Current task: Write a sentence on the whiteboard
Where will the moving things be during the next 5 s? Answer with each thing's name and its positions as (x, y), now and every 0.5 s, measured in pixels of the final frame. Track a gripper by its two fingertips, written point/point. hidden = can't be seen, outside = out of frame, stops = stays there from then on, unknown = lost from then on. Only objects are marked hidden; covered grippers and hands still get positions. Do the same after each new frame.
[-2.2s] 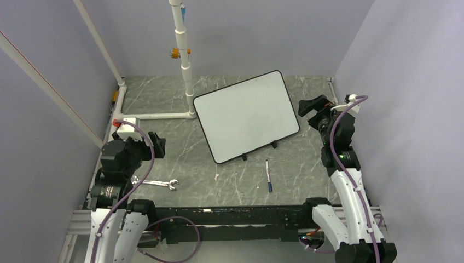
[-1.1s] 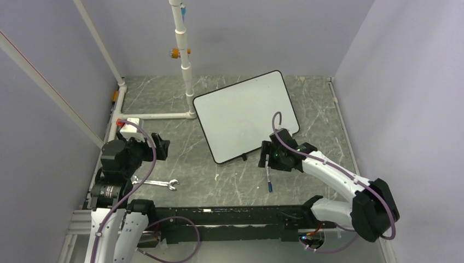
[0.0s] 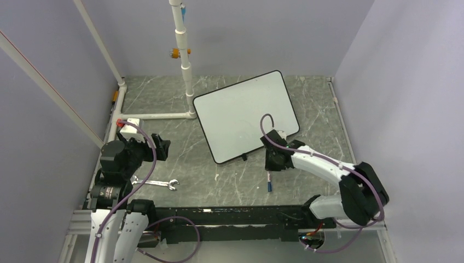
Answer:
white marker: (269, 174) (263, 158) (261, 148) (262, 140) (263, 137) (263, 137) (263, 134) (262, 131) (252, 128) (245, 129) (244, 136)
blue marker cap: (270, 187) (260, 174) (253, 161) (251, 150) (252, 146) hidden hidden hidden hidden (226, 136) (224, 142)
robot's left gripper: (147, 138)/(169, 140) (152, 133)/(172, 135) (178, 132)/(192, 137) (216, 134)/(228, 142) (240, 134)/(251, 143) (250, 137)/(258, 143) (253, 138)/(258, 142) (253, 139)/(254, 139) (237, 130)/(238, 130) (228, 136)/(228, 137) (230, 143)/(230, 144)
robot's right gripper: (269, 168)/(270, 168) (264, 153)/(265, 154) (262, 145)/(262, 145) (267, 135)/(268, 135) (267, 133)/(267, 134) (267, 133)/(267, 133) (267, 131)/(267, 132) (265, 127)/(266, 130) (256, 129)/(261, 130) (244, 139)/(247, 133) (246, 147)/(245, 137)

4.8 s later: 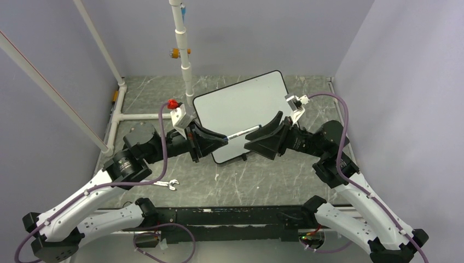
white marker: (242, 133) (246, 142) (236, 132) (244, 140) (249, 140) (249, 141) (250, 143) (249, 146) (244, 145) (254, 140) (260, 138)
blue marker cap: (223, 139) (225, 146) (215, 139) (223, 145) (227, 145) (228, 146) (228, 148) (227, 149) (221, 149) hidden hidden
robot's left gripper: (227, 140)/(228, 140) (230, 146)/(230, 146) (218, 137)/(218, 137) (229, 145)/(229, 145) (232, 144)/(232, 145) (233, 146)/(233, 146) (234, 148)/(234, 148) (232, 148)/(232, 149) (223, 150)/(223, 151) (210, 153)/(210, 153) (192, 163)/(193, 163)
robot's right gripper: (245, 144)/(246, 136) (245, 149)/(243, 139) (246, 154)/(244, 142) (240, 147)/(238, 140) (240, 145)/(239, 141) (240, 146)/(239, 142) (240, 145)/(240, 144) (240, 146)/(240, 145) (245, 142)/(245, 141) (254, 138)/(255, 137) (258, 136)/(259, 136)

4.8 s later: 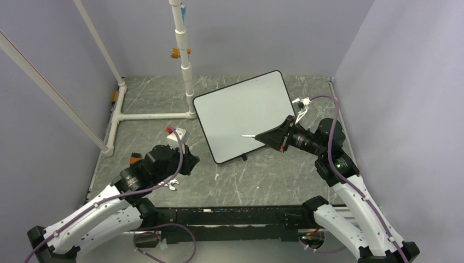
white marker: (259, 137) (263, 139) (266, 141) (267, 142) (268, 144) (268, 144) (266, 144) (265, 143) (264, 142) (264, 142) (255, 137)
robot's left gripper: (198, 158)/(198, 158) (185, 174)/(186, 174) (180, 177)/(183, 176) (175, 175)/(187, 173) (174, 149)/(195, 150) (179, 123)/(197, 128) (187, 116)/(197, 120) (188, 119)/(194, 122) (191, 118)/(198, 119) (197, 114)/(201, 115) (203, 111)/(204, 111)
robot's right gripper: (257, 136)/(257, 135) (260, 138)/(261, 138) (262, 140)/(263, 140) (264, 140)/(265, 139) (264, 143)/(265, 143) (264, 144)/(266, 144) (262, 143)/(263, 143) (260, 142)/(261, 142) (261, 141)/(262, 141) (260, 141)/(261, 140) (257, 137)/(258, 137)

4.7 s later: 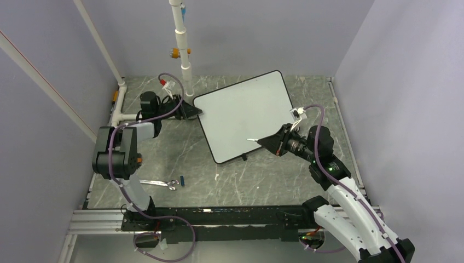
white marker: (263, 142) (247, 134) (231, 126) (223, 121) hidden hidden hidden hidden hidden hidden hidden
robot's right gripper: (259, 140)/(260, 140) (254, 133)/(255, 132) (231, 115)/(232, 115) (219, 115)/(221, 115) (217, 110)/(219, 109) (216, 109)/(218, 108) (213, 107)/(215, 106) (209, 111)/(211, 111) (211, 121)/(213, 120) (218, 122)/(219, 121) (219, 119)/(221, 118)

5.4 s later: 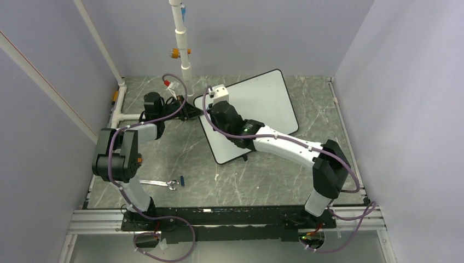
robot's right gripper: (214, 116)/(215, 116) (214, 117)/(216, 117) (220, 116)/(221, 115) (222, 124)/(223, 123) (227, 121)/(229, 121) (229, 109)/(231, 108) (225, 109)/(226, 109) (223, 110)/(225, 109) (224, 115)/(226, 114) (226, 112)/(228, 111) (222, 107)/(224, 107)

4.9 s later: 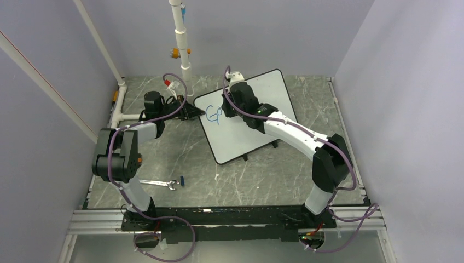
white marker: (226, 108) (230, 105) (233, 104) hidden hidden hidden hidden hidden hidden hidden (246, 102)
robot's right gripper: (223, 107)/(225, 106) (224, 107)/(225, 107) (229, 104)/(231, 104) (228, 104)/(230, 104) (228, 104)/(229, 104) (228, 107)/(230, 106) (230, 112)/(232, 112) (232, 108)/(234, 108) (229, 105)/(231, 104) (228, 107)/(230, 106) (240, 103)/(242, 103)

